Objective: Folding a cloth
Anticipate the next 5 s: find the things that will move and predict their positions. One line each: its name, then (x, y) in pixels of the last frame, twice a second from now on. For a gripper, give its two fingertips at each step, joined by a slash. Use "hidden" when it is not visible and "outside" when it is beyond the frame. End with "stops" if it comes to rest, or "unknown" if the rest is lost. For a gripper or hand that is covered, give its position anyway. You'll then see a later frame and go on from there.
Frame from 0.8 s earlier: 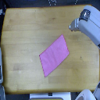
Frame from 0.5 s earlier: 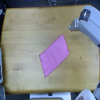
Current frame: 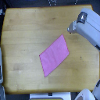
gray robot gripper: (70, 33)/(79, 34) (68, 37)/(76, 38) (65, 41)/(73, 42) (64, 42)/(72, 43) (62, 43)/(70, 44) (62, 43)/(69, 44) (63, 43)/(68, 44) (64, 44)/(67, 44) (65, 44)/(66, 44) (64, 43)/(65, 43) (62, 44)/(63, 44)

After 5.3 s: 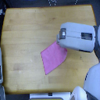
pink cloth: (54, 55) (51, 58) (49, 59) (48, 59) (48, 59) (48, 59) (47, 59) (47, 60) stops
gray robot gripper: (60, 45)/(61, 45) (52, 54)/(53, 54) (44, 59)/(45, 58) (43, 59)/(44, 58) (42, 58)/(43, 57) (42, 55)/(44, 54) (40, 55)/(46, 53) (40, 55)/(47, 52) (41, 49)/(49, 47) (45, 36)/(54, 36) (53, 25)/(63, 26)

